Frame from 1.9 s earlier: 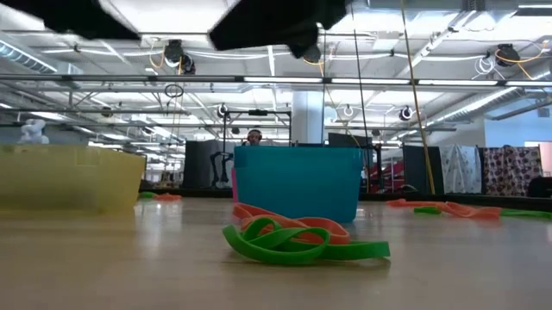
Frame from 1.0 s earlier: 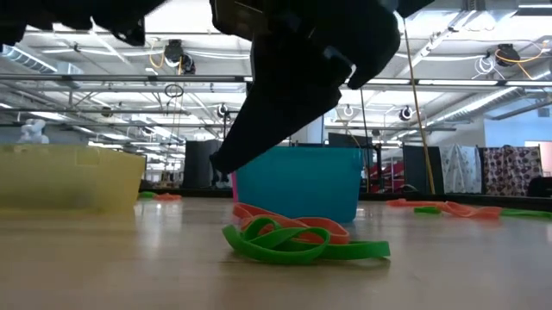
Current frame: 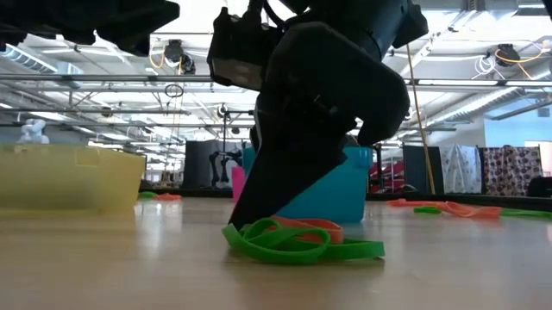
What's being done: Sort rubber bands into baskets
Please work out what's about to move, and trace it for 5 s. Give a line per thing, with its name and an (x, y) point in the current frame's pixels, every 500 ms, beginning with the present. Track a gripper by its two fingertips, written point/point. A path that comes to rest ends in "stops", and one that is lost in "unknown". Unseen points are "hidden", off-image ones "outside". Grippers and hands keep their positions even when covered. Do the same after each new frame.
orange rubber band: (281, 226) (273, 224) (328, 152) (316, 77) (319, 142) hidden hidden hidden hidden hidden hidden
blue plastic basket: (305, 184) (304, 184) (304, 184) (304, 184) (304, 184) (304, 184) (303, 184) (298, 184) (293, 184) stops
robot's left gripper: (176, 9)/outside (174, 23)/(158, 14) (173, 29)/(157, 21) (173, 29)/(157, 21) (174, 30)/(158, 22) (174, 30)/(158, 22) (173, 35)/(157, 27) (173, 36)/(156, 28) (173, 37)/(156, 29) (171, 41)/(155, 34) (171, 43)/(155, 35)
robot's right gripper: (239, 229)/(240, 223) (227, 210)/(227, 210) (267, 136)/(267, 136) (289, 72)/(289, 72) (300, 134)/(300, 134) (303, 125)/(304, 128) (369, 150)/(374, 148) (367, 174)/(367, 174) (345, 165)/(345, 165) (375, 178)/(375, 178) (407, 201)/(407, 201)

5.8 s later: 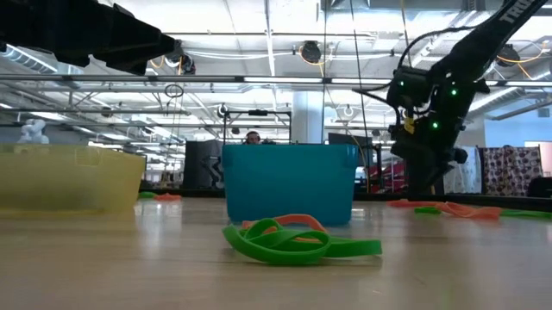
orange rubber band: (409, 203) (409, 203) (392, 174) (362, 128) (309, 74) (286, 124) hidden hidden hidden hidden hidden
robot's left gripper: (172, 44)/(156, 35) (172, 44)/(156, 35) (175, 46)/(160, 38) (180, 50)/(167, 44) (202, 50)/(203, 45) (202, 53)/(203, 47) stops
robot's right gripper: (412, 195)/(419, 194) (420, 205)/(422, 205) (429, 172)/(429, 172) (361, 117)/(361, 117) (304, 92)/(304, 92) (290, 109)/(292, 113) (340, 48)/(339, 63) outside outside outside outside

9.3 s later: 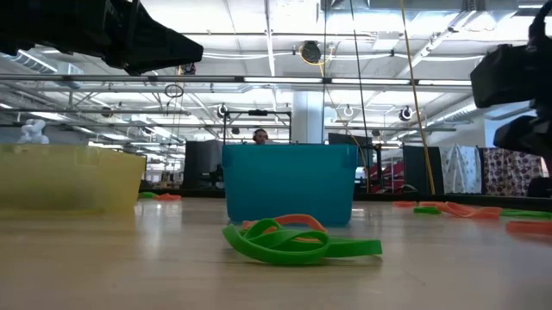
orange rubber band: (531, 227) (525, 220) (513, 181) (509, 148) hidden hidden hidden hidden hidden (517, 58) (355, 65)
robot's left gripper: (202, 55)/(202, 50) (202, 55)/(202, 50) (202, 55)/(202, 50) (201, 59)/(202, 54) (202, 59)/(202, 54) (201, 59)/(202, 54) (201, 59)/(202, 54) (201, 59)/(202, 54) (201, 59)/(202, 54) (201, 59)/(202, 54) (196, 75)/(196, 72)
robot's right gripper: outside outside (491, 141)/(491, 141) outside outside outside outside outside outside (539, 68)/(539, 68) (314, 56)/(314, 56)

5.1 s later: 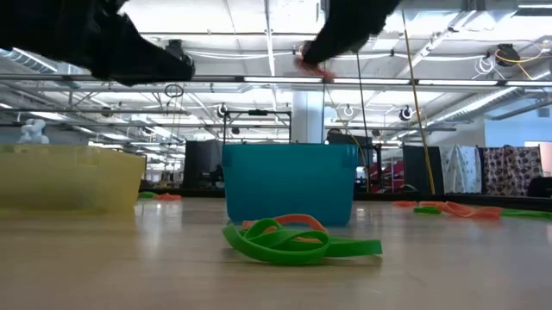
robot's left gripper: (191, 74)/(190, 70) (156, 66)/(153, 58) (159, 74)/(158, 68) (159, 74)/(158, 68) (157, 91)/(160, 89) (148, 109)/(154, 113) (133, 127)/(140, 131) (132, 133)/(139, 136) (131, 137)/(138, 140) stops
robot's right gripper: (304, 67)/(304, 67) (292, 99)/(292, 99) (294, 108)/(295, 110) (259, 42)/(261, 57) (70, 43)/(86, 64) outside outside outside outside outside outside

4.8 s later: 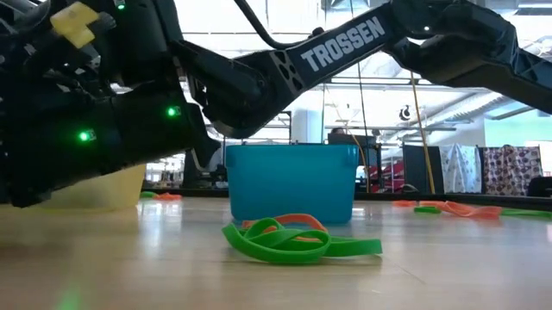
green rubber band: hidden hidden hidden hidden hidden hidden hidden hidden (2, 239) (5, 176) hidden

